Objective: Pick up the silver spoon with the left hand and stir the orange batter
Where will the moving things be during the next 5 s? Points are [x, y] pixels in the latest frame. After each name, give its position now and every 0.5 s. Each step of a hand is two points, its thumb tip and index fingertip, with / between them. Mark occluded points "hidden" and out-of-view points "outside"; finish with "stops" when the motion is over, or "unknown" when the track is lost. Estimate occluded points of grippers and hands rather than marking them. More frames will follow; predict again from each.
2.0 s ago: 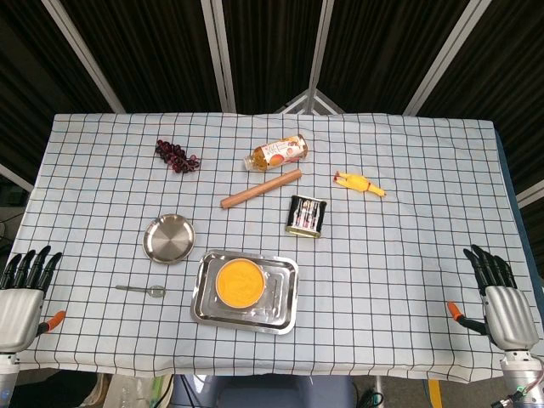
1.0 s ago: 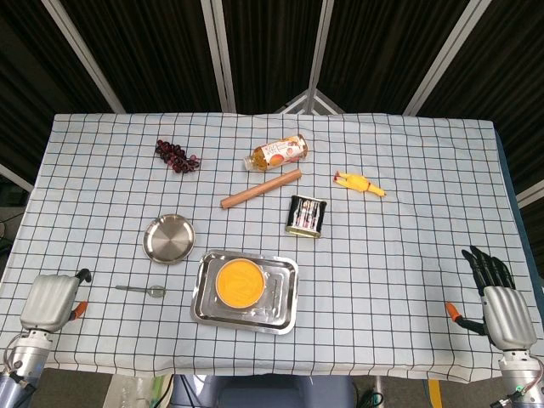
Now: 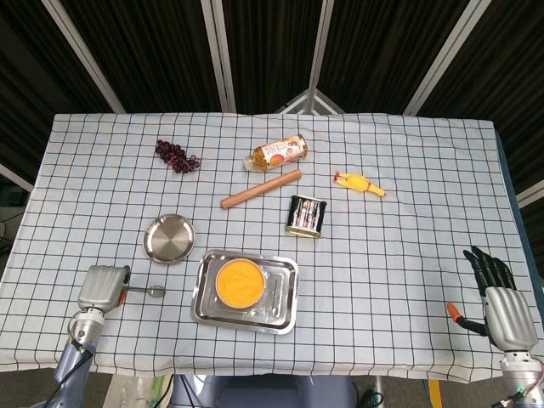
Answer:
silver spoon: [143, 290] [143, 290] [143, 292] [147, 276] [178, 258] [224, 269] [228, 273] stops
left hand: [125, 290]/[127, 283] [128, 290]/[130, 284] [128, 290]/[130, 284] [132, 275]/[133, 269] [163, 253]/[166, 247] [213, 264]/[216, 258] [218, 270]/[220, 264] [209, 267]/[212, 260] [211, 267]/[213, 260] [214, 269]/[217, 263] [216, 270]/[218, 264]

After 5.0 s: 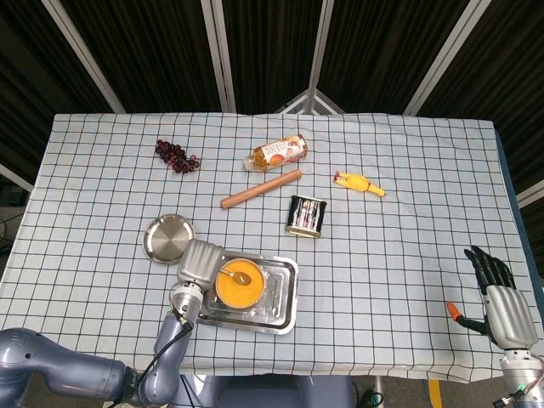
left hand: [216, 270]/[218, 264] [215, 269]/[218, 263] [218, 264]/[221, 258] [225, 258]/[230, 254] [227, 253]/[234, 251] [229, 248]/[235, 245] [235, 253]/[241, 250] [239, 259]/[246, 257] [226, 250]/[233, 247] [226, 253]/[233, 251] [236, 258]/[243, 256]

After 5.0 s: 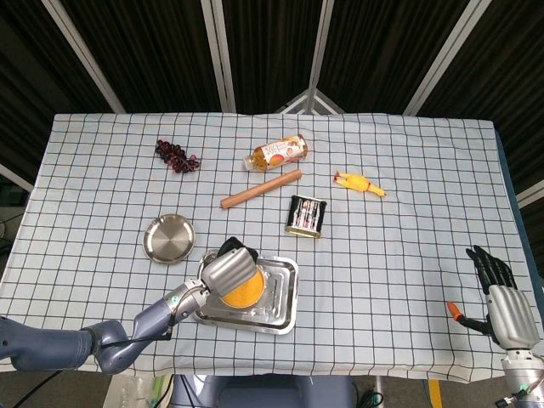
left hand: [236, 258]/[243, 256] [235, 258]/[242, 256] [240, 264]/[246, 262] [225, 254]/[232, 252] [237, 264]/[244, 262] [230, 258]/[236, 255] [227, 252]/[234, 250] [224, 251]/[230, 248] [233, 259]/[240, 256] [233, 258]/[240, 255] [233, 246]/[241, 248]

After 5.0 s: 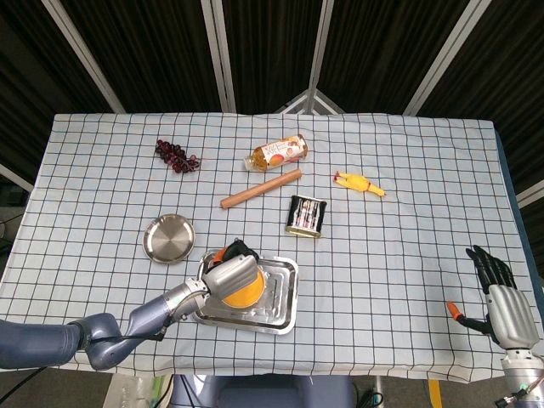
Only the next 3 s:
silver spoon: [238, 261] [244, 269] [244, 268] [220, 249] [169, 237] [150, 232] [155, 232]
left hand: [233, 246]/[241, 248] [249, 258]/[253, 263] [249, 256]/[253, 262] [215, 241]/[221, 239] [157, 232]/[161, 227] [133, 233]/[136, 227] [137, 235]/[139, 229]

